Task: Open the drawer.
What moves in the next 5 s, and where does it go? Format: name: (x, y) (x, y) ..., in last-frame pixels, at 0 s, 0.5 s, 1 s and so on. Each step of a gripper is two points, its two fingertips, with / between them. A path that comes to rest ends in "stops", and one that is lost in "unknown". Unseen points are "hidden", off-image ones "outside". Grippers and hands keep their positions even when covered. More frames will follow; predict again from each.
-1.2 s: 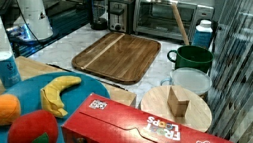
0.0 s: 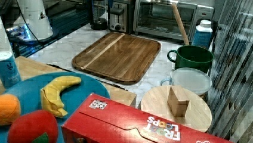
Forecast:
black robot gripper: outside outside (83, 24)/(101, 17) (83, 29)/(101, 22) (82, 35)/(100, 27) (79, 47)/(96, 38) (72, 64)/(90, 55) (68, 72)/(85, 63) (67, 78)/(85, 69) (74, 81)/(92, 72) (81, 84)/(98, 75)

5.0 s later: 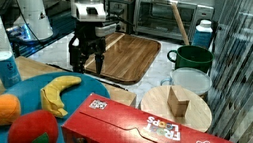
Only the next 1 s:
wooden drawer with black handle: (74, 89) (76, 88) (86, 80)
black robot gripper: (81, 84)/(98, 75) (86, 81)/(105, 72) (99, 75)/(117, 66)

